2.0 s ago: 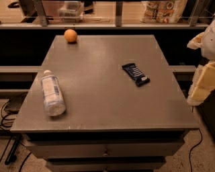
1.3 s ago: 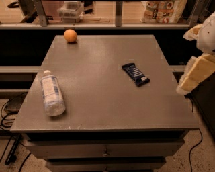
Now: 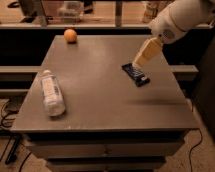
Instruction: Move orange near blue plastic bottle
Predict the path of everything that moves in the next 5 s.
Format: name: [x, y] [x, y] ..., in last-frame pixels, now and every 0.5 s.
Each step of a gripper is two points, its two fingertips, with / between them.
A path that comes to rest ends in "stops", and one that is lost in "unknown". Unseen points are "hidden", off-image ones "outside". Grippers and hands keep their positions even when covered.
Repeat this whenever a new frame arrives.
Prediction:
robot gripper: [135, 66]/[148, 28] [121, 61]/[134, 33] [106, 56]/[120, 38] [94, 51]/[107, 38] [87, 48]/[99, 36] [83, 45]/[93, 35] [77, 45]/[86, 36] [70, 45]/[81, 36] [66, 44]/[78, 35] [63, 43]/[75, 34] [61, 42]/[73, 34]

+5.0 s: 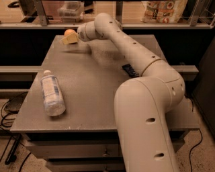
orange: [71, 36] [71, 36] [70, 35] [70, 35] [70, 33] [70, 33] [72, 38] [70, 47] [63, 53] [61, 60] [61, 65]
robot gripper: [61, 42]/[73, 34] [62, 41]/[73, 33] [63, 40]/[72, 33] [65, 38]/[71, 33] [65, 37]/[71, 30] [65, 38]/[71, 31] [66, 43]/[72, 35] [64, 51]/[69, 43] [57, 57]/[63, 50] [55, 64]/[61, 56] [55, 69]/[61, 61]

